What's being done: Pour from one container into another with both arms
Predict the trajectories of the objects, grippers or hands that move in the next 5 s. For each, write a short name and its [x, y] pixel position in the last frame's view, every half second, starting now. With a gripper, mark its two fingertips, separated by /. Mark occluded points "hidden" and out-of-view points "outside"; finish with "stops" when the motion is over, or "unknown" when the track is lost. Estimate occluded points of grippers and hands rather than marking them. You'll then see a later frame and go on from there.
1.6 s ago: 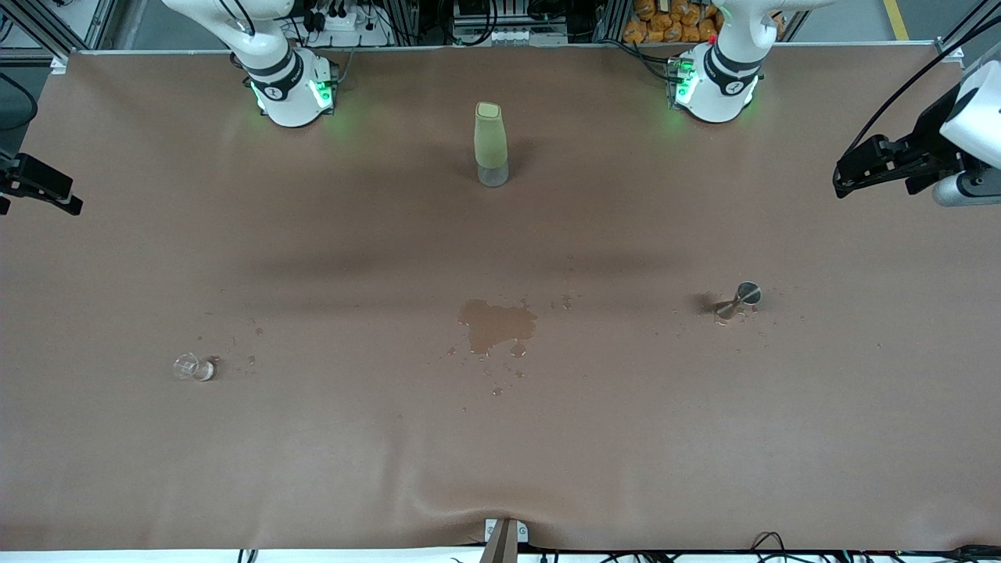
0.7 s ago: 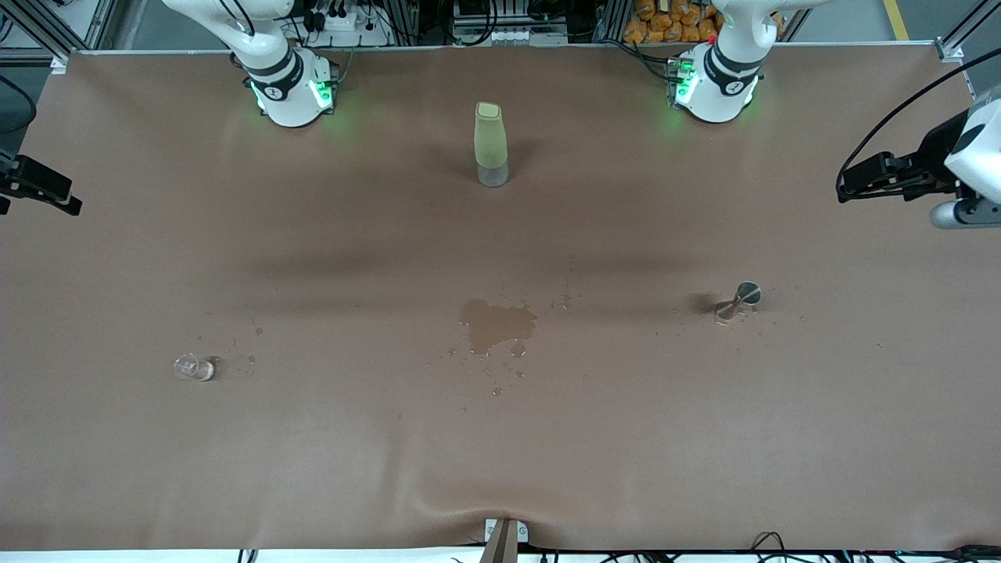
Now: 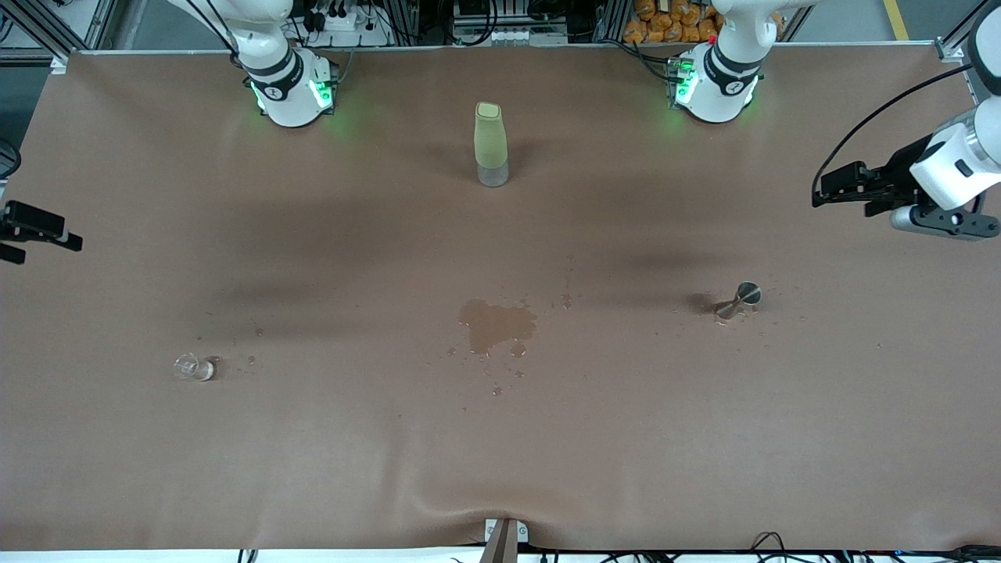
robot's left gripper: [811, 207]/[858, 216] [815, 204]/[848, 225] [815, 220]/[836, 250] [801, 256]/[813, 294] [780, 277]/[787, 318] [766, 287]/[773, 321] [746, 290]/[752, 317] [741, 292]/[746, 317] [737, 294]/[741, 317] [732, 294]/[736, 317] [728, 296]/[731, 316]
robot's right gripper: [24, 256]/[78, 244] [25, 298]/[69, 273] [60, 332]/[88, 295] [107, 350]/[128, 309] [137, 358]/[157, 318] [156, 371]/[180, 333] [161, 376]/[187, 340] [172, 384]/[198, 348] [182, 393]/[209, 357] [188, 395]/[215, 358] [192, 396]/[219, 361]

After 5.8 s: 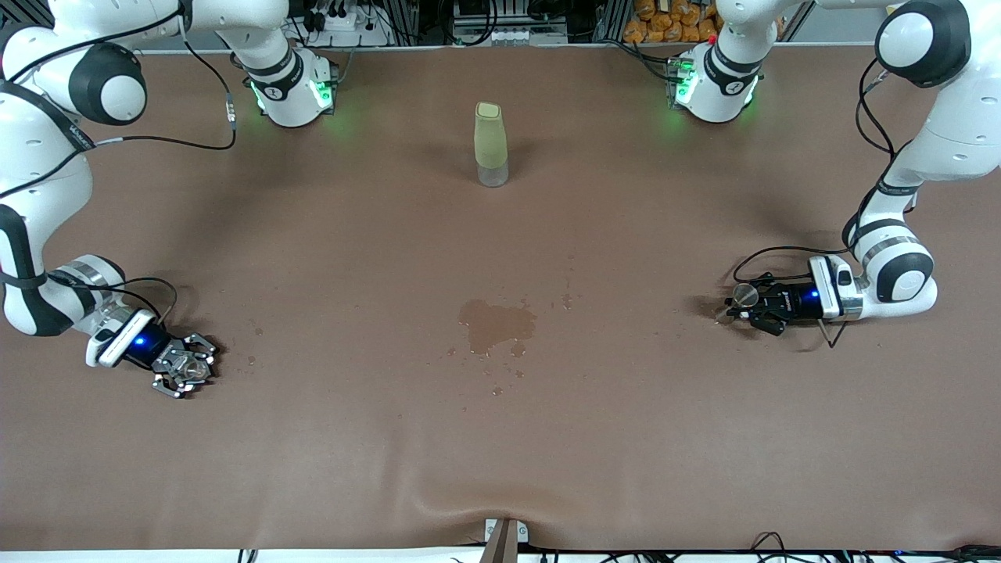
small clear glass cup: [195, 368] [194, 370] [211, 386] [260, 408] [312, 430] [400, 408] [472, 374] [490, 342] [506, 311] [501, 295] [497, 279]
metal jigger: [737, 303] [732, 308] [697, 312] [643, 319] [588, 325] [533, 325] [506, 332] [500, 337] stops
robot's left gripper: [722, 304]/[724, 313] [720, 308]/[722, 317] [684, 313]/[684, 322] [629, 315]/[628, 324] [572, 326]/[572, 336] [523, 325]/[523, 335] [498, 332]/[498, 342] [489, 341]/[490, 351] [487, 343]/[488, 353] [480, 339]/[480, 349] [486, 346]/[487, 356]
robot's right gripper: [209, 386]/[215, 378] [207, 387]/[212, 382] [230, 402]/[234, 396] [277, 426]/[280, 419] [348, 442]/[351, 434] [438, 417]/[440, 408] [513, 383]/[514, 374] [552, 356]/[554, 347] [545, 317]/[547, 308] [536, 297]/[538, 289] [527, 278]/[529, 271]

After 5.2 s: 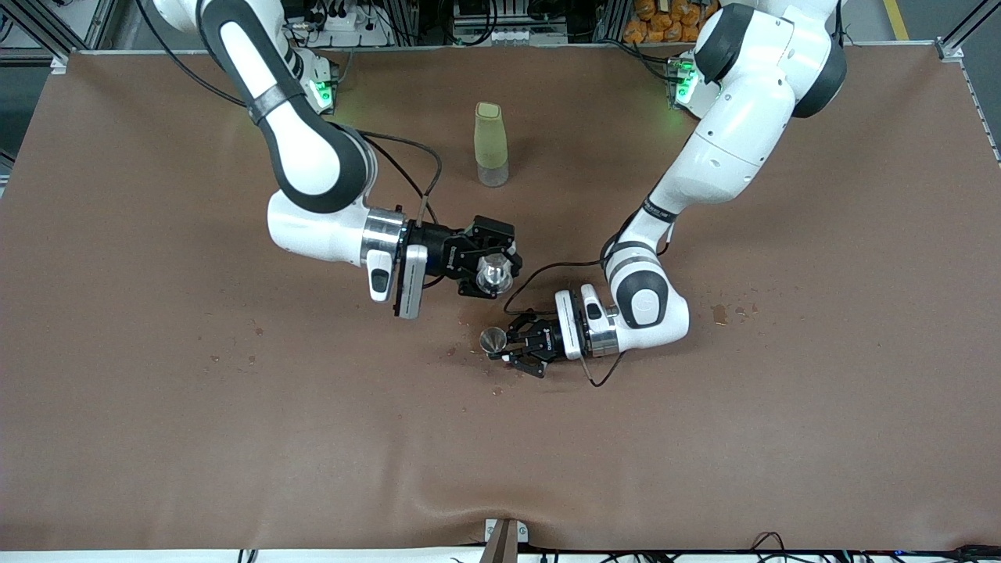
robot's right gripper: [532, 274]/[534, 267] [539, 266]/[541, 260] [539, 266]/[542, 260] [541, 264]/[543, 259] [543, 262]/[546, 257] [545, 261]/[547, 257] [546, 260]/[548, 257] [548, 259]/[550, 256] [552, 257]/[554, 255] [556, 256]/[557, 254] [560, 255]/[561, 253]

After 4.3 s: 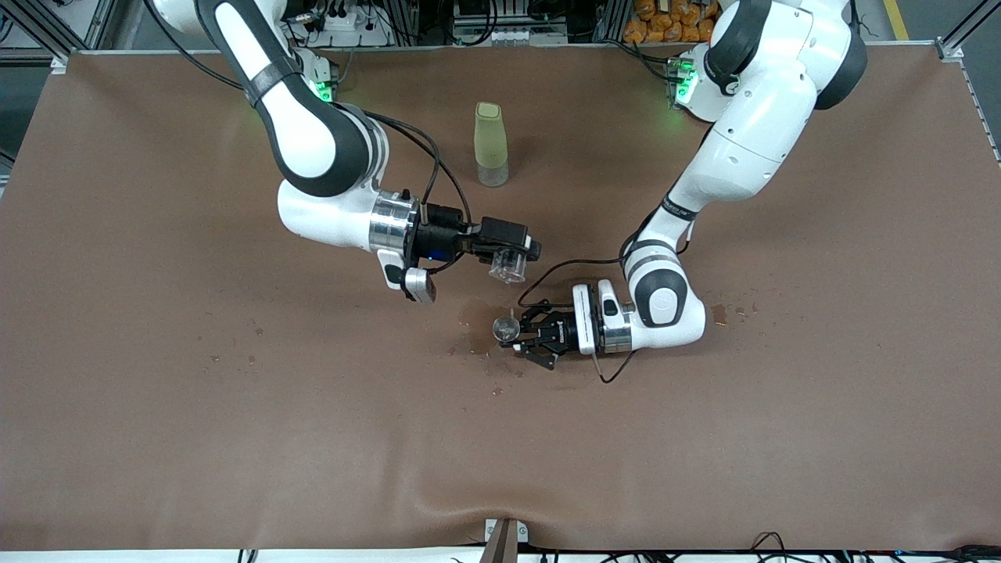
small clear glass cup: [508, 264] [513, 261] [508, 268] [505, 270] [504, 271] [481, 296] [399, 344] [299, 374] [243, 381] [222, 380] [202, 379]
metal jigger: [507, 333] [507, 333] [507, 325] [513, 327] [553, 342] [634, 349] [699, 340] [735, 329] [746, 317] stops
robot's left gripper: [498, 334]/[498, 344] [498, 333]/[498, 343] [498, 325]/[498, 335] [503, 326]/[503, 336] [543, 341]/[543, 351] [621, 347]/[621, 357] [688, 337]/[688, 347] [724, 326]/[725, 335] [734, 316]/[734, 325] [732, 307]/[733, 328] [765, 295]/[763, 336]
robot's right gripper: [554, 257]/[555, 255] [560, 254]/[561, 252] [556, 260]/[557, 258] [555, 264]/[555, 262] [555, 264]/[555, 263] [529, 297]/[530, 293] [446, 348]/[449, 343] [342, 375]/[344, 369] [279, 387]/[281, 380] [250, 393]/[253, 386] [227, 392]/[231, 386]

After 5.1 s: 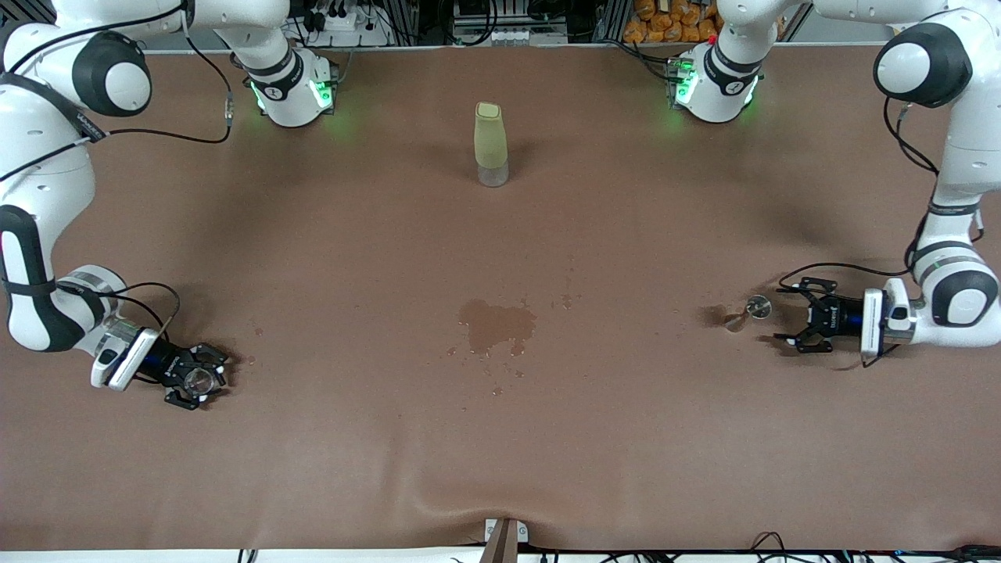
robot's left gripper: [772, 294]/[769, 335] [815, 286]/[813, 326] [844, 279]/[858, 321] [831, 263]/[859, 300] [801, 230]/[846, 255] [815, 237]/[874, 253] [864, 230]/[929, 233] [874, 211]/[940, 209] [875, 205]/[941, 204] [861, 204]/[927, 202] [854, 202]/[920, 201]
robot's right gripper: [225, 393]/[228, 387] [197, 401]/[214, 374] [177, 401]/[199, 361] [166, 403]/[185, 360] [165, 424]/[190, 379] [129, 414]/[166, 368] [94, 367]/[143, 325] [80, 288]/[134, 259] [52, 248]/[110, 240] [40, 220]/[99, 223] [41, 218]/[99, 225]

